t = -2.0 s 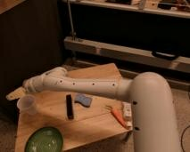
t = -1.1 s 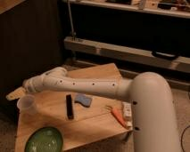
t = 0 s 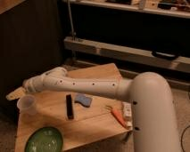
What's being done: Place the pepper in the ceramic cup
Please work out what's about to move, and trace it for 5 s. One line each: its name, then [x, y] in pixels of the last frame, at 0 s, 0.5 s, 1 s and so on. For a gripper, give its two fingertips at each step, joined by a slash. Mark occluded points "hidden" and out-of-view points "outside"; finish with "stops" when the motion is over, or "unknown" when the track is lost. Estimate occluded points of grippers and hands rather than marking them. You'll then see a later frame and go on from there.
orange toy carrot: [118, 117] [118, 117] [118, 117] [118, 117] [118, 117] [118, 117] [118, 117] [118, 117] [117, 118] [117, 119] [114, 117]
robot's right gripper: [27, 84]/[9, 98] [35, 84]/[16, 97] [60, 87]/[43, 97] [85, 87]/[69, 95] [102, 85]/[87, 94] [107, 95]/[92, 105] [109, 101]/[94, 111] [115, 105]/[100, 115] [116, 106]/[102, 116] [115, 111]/[103, 119] [110, 111]/[107, 113]

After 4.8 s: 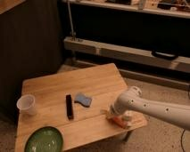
orange toy carrot: [116, 120] [109, 112] [95, 90] [77, 74] [54, 59] [32, 71] [11, 82] [18, 89] [20, 87] [20, 91] [20, 97]
robot's right gripper: [113, 112]/[106, 117] [105, 104]/[104, 105] [90, 84]/[89, 84] [71, 67]/[70, 67] [46, 54]/[45, 55] [12, 55]/[11, 56] outside [13, 86]/[13, 87] [17, 82]/[17, 84] [13, 87]/[13, 89] [15, 89]/[11, 98]

